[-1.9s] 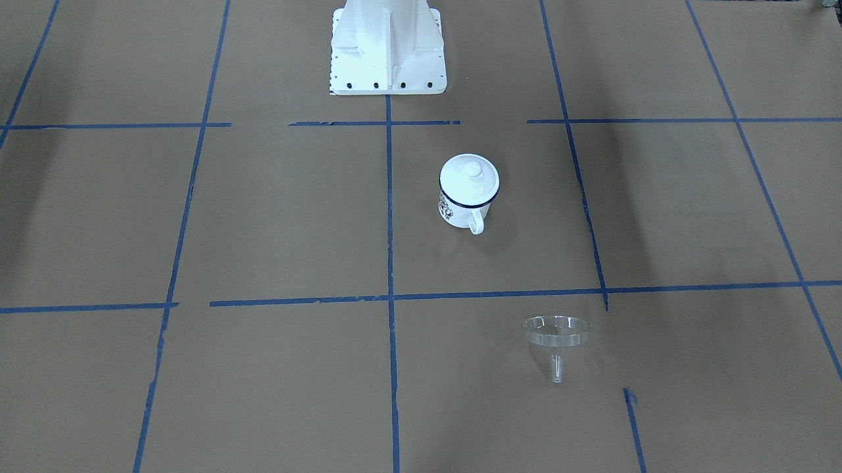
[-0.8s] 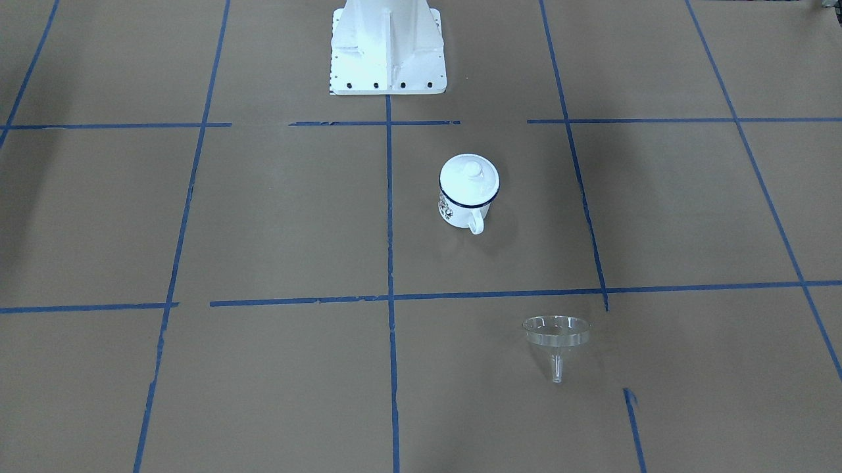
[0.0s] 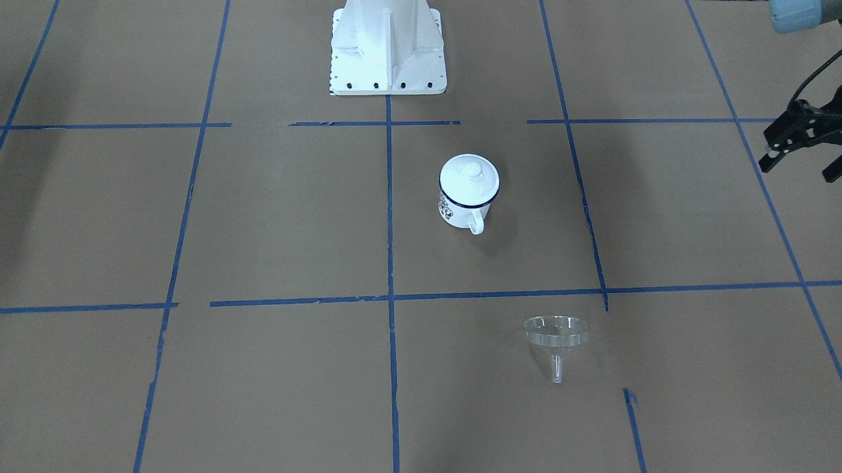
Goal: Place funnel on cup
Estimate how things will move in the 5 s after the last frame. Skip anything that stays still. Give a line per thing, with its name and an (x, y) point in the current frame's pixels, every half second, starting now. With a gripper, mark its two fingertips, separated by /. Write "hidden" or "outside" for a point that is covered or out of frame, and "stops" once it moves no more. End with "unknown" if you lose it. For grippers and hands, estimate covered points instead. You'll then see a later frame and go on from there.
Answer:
white round lid: (470, 177) (470, 177) (470, 177) (470, 177) (470, 177) (470, 177) (470, 177) (470, 176) (471, 175) (524, 178) (555, 198)
robot's left gripper: (822, 179)/(763, 169) (729, 196)/(672, 188) (635, 190)/(578, 188) (576, 178)/(523, 178) (523, 168)/(473, 172) (503, 167)/(457, 171) (497, 172)/(459, 175) (485, 173)/(465, 174) (490, 161)/(471, 162) (540, 161)/(521, 163) (574, 189)/(556, 190)

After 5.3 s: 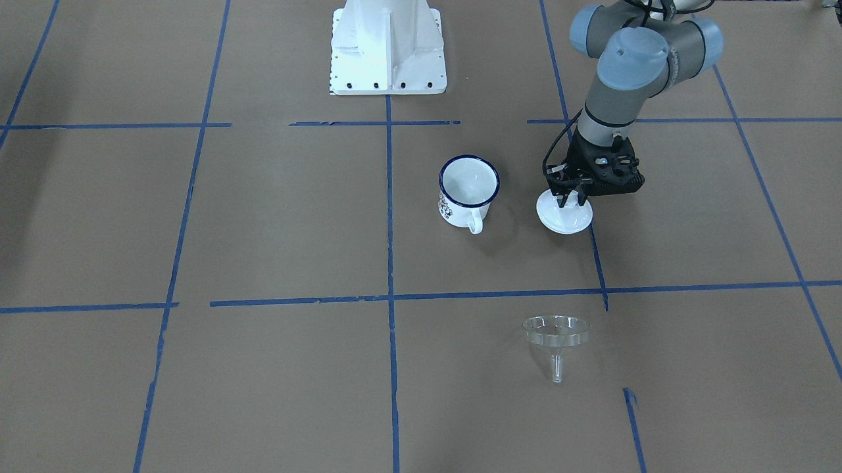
clear plastic funnel: (556, 340) (556, 340) (556, 340) (556, 340) (556, 340) (557, 340) (566, 313) (575, 286) (557, 242) (518, 185) (488, 146)
robot's left gripper: (577, 203)/(560, 205) (584, 208)/(554, 210) (594, 212)/(548, 216) (573, 239)/(538, 259) (555, 297)/(543, 328) (557, 326)/(551, 357) (555, 348)/(555, 353) (568, 323)/(567, 326) (572, 235)/(568, 238) (498, 171)/(493, 173) (460, 152)/(455, 154)

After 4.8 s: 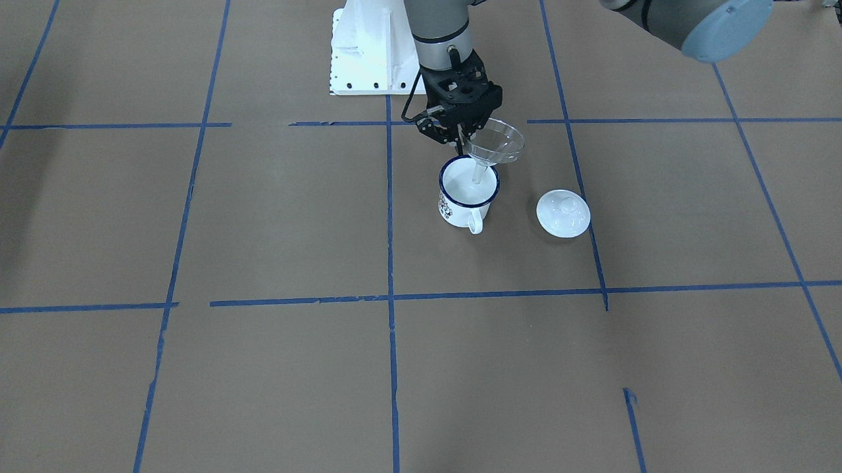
clear plastic funnel: (491, 146) (482, 147) (482, 151) (479, 160) (471, 176) stops
robot's left gripper: (465, 152)/(460, 154) (458, 155)/(452, 157) (458, 162)/(453, 164) (470, 156)/(438, 168) (484, 144)/(434, 159) (566, 160)/(508, 166) (711, 204)/(649, 201) outside/(800, 227) outside outside outside

